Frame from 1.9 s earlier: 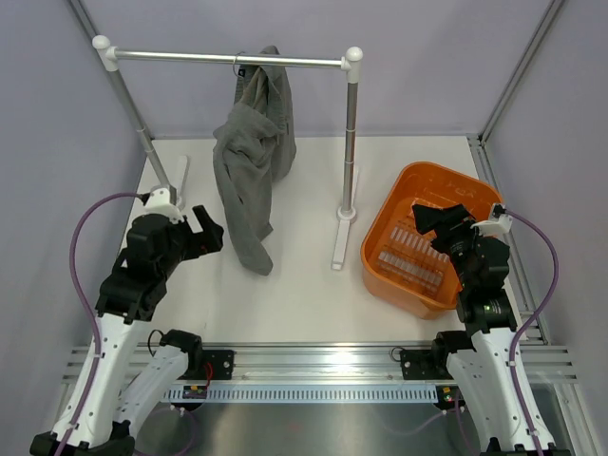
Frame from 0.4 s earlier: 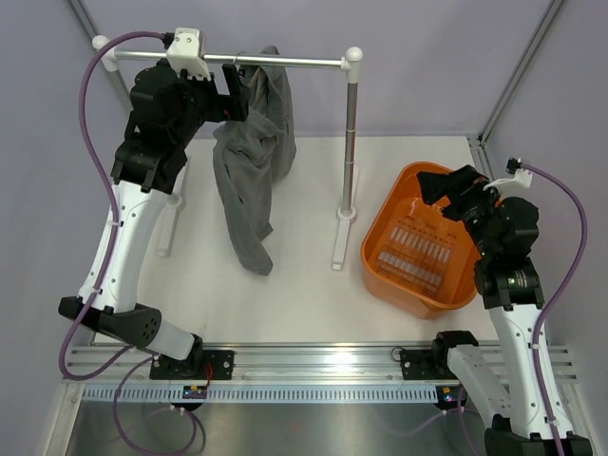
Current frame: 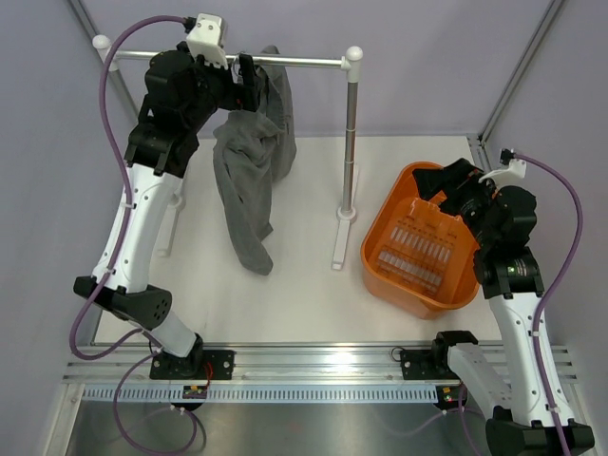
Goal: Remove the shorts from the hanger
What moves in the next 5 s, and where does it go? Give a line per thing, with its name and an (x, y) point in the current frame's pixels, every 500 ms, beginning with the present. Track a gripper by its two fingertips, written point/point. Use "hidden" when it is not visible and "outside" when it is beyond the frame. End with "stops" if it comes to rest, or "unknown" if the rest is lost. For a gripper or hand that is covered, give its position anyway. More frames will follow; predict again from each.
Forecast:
grey shorts: (253, 155) (253, 155) (253, 155) (260, 153) (256, 156) (252, 155) (248, 157) (248, 182) (263, 223) (268, 238) (271, 241)
grey hanger with metal hook: (249, 100) (249, 100) (250, 102) (250, 101) (248, 102) (244, 99) (239, 103) (242, 132) (269, 185) (278, 201) (282, 205)
robot's left gripper: (225, 71)/(263, 79) (245, 82)/(275, 90) (244, 83)/(262, 87) (250, 88)/(255, 89) (251, 90)/(252, 90) (247, 88)/(248, 88) (243, 87)/(244, 87) (246, 110)/(247, 110) (274, 166)/(275, 167) (285, 182)/(285, 183) (290, 186)/(291, 186)
robot's right gripper: (417, 171)/(442, 181) (416, 170)/(441, 179) (413, 170)/(438, 180) (411, 171)/(436, 180) (411, 171)/(436, 180) (411, 169)/(437, 178) (411, 170)/(437, 178) (403, 169)/(423, 174) (347, 169)/(369, 167) (312, 187)/(336, 182) (310, 182)/(331, 178)

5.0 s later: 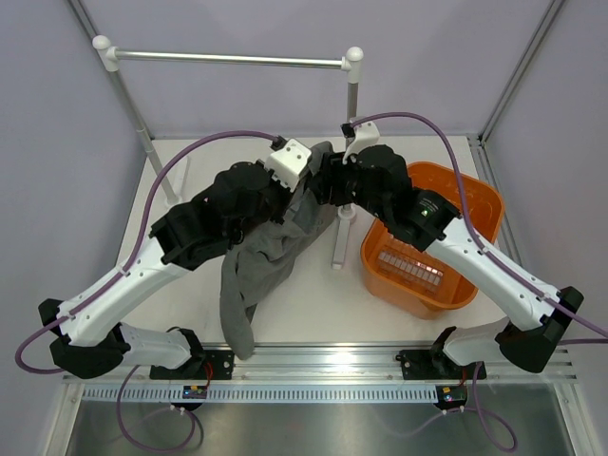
grey shorts: (271, 241) (274, 242) (273, 245) (273, 248) (265, 265) (258, 296) (309, 241) (468, 172) (475, 195) (422, 211) (401, 224)
grey hanger with metal hook: (282, 205) (282, 211) (275, 217) (272, 210) (271, 182) (256, 143) (239, 135) (244, 158) (244, 175) (243, 192) (243, 200)
robot's left gripper: (290, 186)/(291, 187) (288, 188)/(289, 188) (284, 205)/(284, 205) (274, 205)/(274, 206) (274, 177)/(275, 177) (254, 131)/(255, 132) (238, 130)/(239, 130) (245, 152)/(246, 152) (244, 161)/(245, 161) (242, 173)/(243, 173) (241, 186)/(242, 187)
robot's right gripper: (310, 182)/(328, 178) (325, 174)/(325, 174) (339, 157)/(339, 157) (340, 163)/(340, 163) (290, 215)/(290, 215) (275, 245)/(275, 245) (347, 139)/(347, 139) (550, 62)/(550, 62) (462, 84)/(462, 84) (455, 145)/(455, 145) (435, 213)/(435, 213)

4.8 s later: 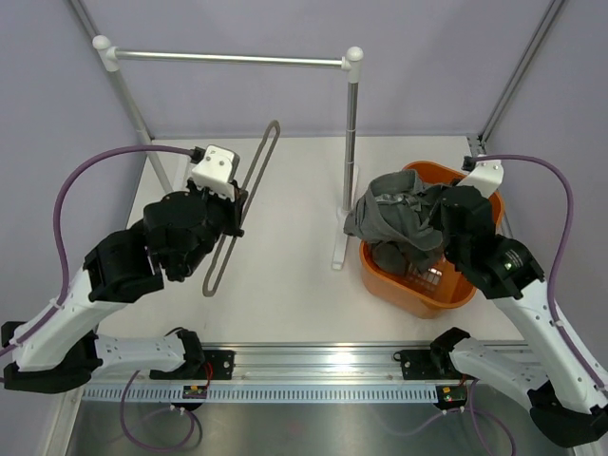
grey shorts: (399, 220) (405, 232) (410, 243) (414, 250) stops
grey hanger with metal hook: (241, 208) (246, 183) (250, 158) (252, 139) (251, 124) (251, 100) (255, 90) (259, 95) (260, 96) (260, 97) (263, 115)
robot's left gripper: (244, 191)/(245, 191) (252, 160)/(252, 161) (259, 132)/(259, 132) (261, 123)/(261, 123) (258, 104)/(259, 105) (252, 80)/(252, 80) (257, 74)/(258, 74) (261, 78)/(261, 78) stops
robot's right gripper: (444, 200)/(444, 200) (421, 217)/(436, 220) (406, 217)/(439, 223) (399, 212)/(431, 215) (391, 207)/(423, 208) (389, 207)/(421, 206) (386, 206)/(418, 206) (382, 209)/(413, 208) stops

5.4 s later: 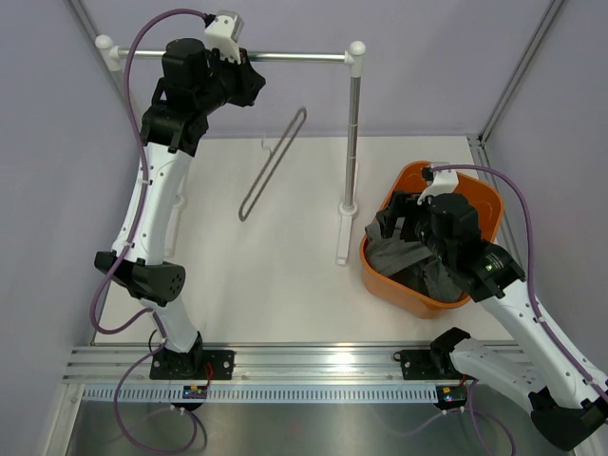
grey hanger with metal hook: (273, 163) (303, 212) (303, 213) (303, 213) (303, 213) (304, 214) (298, 213) (297, 229) (310, 244) stops
robot's left gripper: (260, 79)/(263, 79) (268, 95)/(272, 96) (280, 191)/(297, 198) (286, 228)/(300, 235) (287, 236)/(299, 242) (295, 237)/(302, 239) (293, 239)/(293, 239) (289, 240)/(290, 240) (294, 228)/(294, 228) (303, 253)/(323, 262) (310, 252)/(324, 258)
robot's right gripper: (379, 214)/(409, 212) (378, 215)/(409, 213) (379, 214)/(409, 213) (382, 217)/(413, 216) (385, 219)/(415, 218) (390, 222)/(420, 221) (390, 223)/(421, 222) (390, 224)/(421, 224) (378, 227)/(406, 226) (364, 230)/(391, 228) (374, 230)/(401, 229)

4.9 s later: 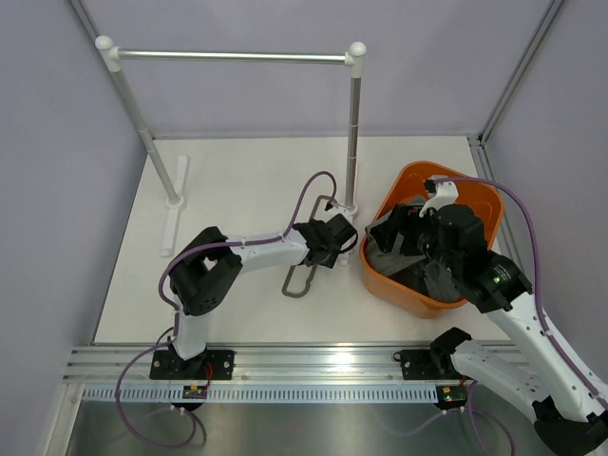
grey hanger with metal hook: (311, 246) (311, 246) (314, 224) (297, 202) (297, 205) (289, 203) (260, 151) (256, 107) (261, 105) (257, 101) (258, 88)
robot's left gripper: (309, 250)/(325, 257) (320, 254)/(321, 254) (321, 232)/(322, 232) (303, 211)/(304, 211) (304, 215)/(304, 216) (301, 219)/(301, 219) (263, 160)/(263, 159) (261, 111)/(261, 110) (266, 112)/(266, 112) (261, 112)/(261, 112) (261, 97)/(262, 96)
robot's right gripper: (373, 229)/(400, 228) (375, 230)/(403, 229) (378, 231)/(405, 230) (370, 206)/(381, 206) (337, 188)/(341, 187) (335, 173)/(340, 173) (369, 168)/(376, 168) (382, 192)/(388, 192) (388, 197)/(395, 197) (390, 198)/(396, 198) (393, 200)/(401, 200)

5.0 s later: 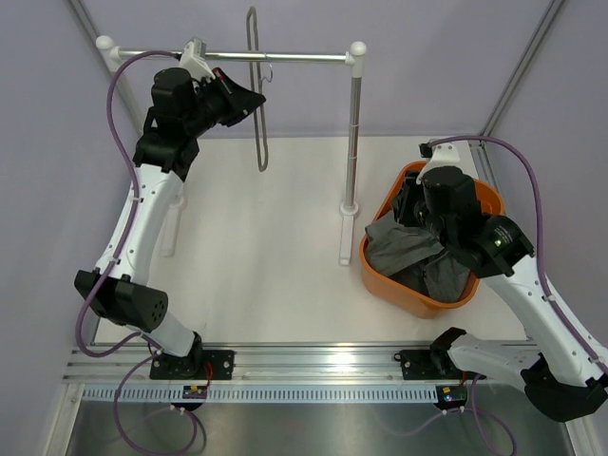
grey hanger with metal hook: (258, 88) (256, 75) (258, 69) (264, 88) (264, 100) (262, 105) (258, 81) (255, 71) (247, 74) (235, 100) (253, 145)
robot's left gripper: (261, 97)/(261, 97) (258, 84)/(258, 83) (260, 81)/(260, 81) (263, 92)/(264, 92) (264, 103)/(264, 102) (261, 110)/(262, 109) (258, 88)/(258, 87) (257, 79)/(257, 78) (249, 80)/(250, 79) (237, 110)/(238, 110) (252, 151)/(253, 151)
robot's right gripper: (393, 200)/(400, 200) (394, 202)/(402, 202) (396, 202)/(403, 202) (395, 203)/(403, 203) (395, 205)/(402, 205) (394, 206)/(401, 206) (393, 206)/(400, 206) (393, 205)/(400, 205) (392, 203)/(399, 203) (387, 198)/(393, 198) (371, 181)/(379, 179)

